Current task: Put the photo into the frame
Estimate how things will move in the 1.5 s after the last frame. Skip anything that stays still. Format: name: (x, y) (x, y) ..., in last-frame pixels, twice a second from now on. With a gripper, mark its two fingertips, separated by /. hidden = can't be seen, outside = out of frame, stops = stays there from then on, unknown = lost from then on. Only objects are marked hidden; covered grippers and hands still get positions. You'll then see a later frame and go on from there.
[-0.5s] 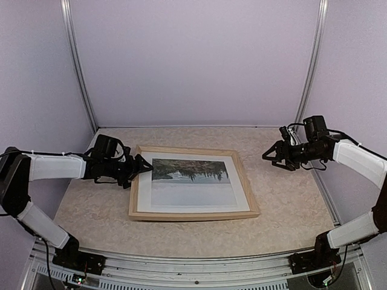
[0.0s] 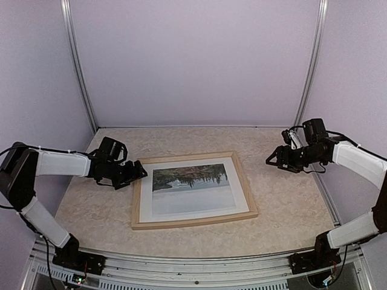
robot's left gripper: (129, 182)/(146, 174) (100, 146)/(121, 137) (88, 133)/(110, 128) (84, 131)/(106, 125)
robot's right gripper: (267, 161)/(278, 166) (279, 154)/(298, 156) (285, 151)/(305, 151) (286, 149)/(306, 149)

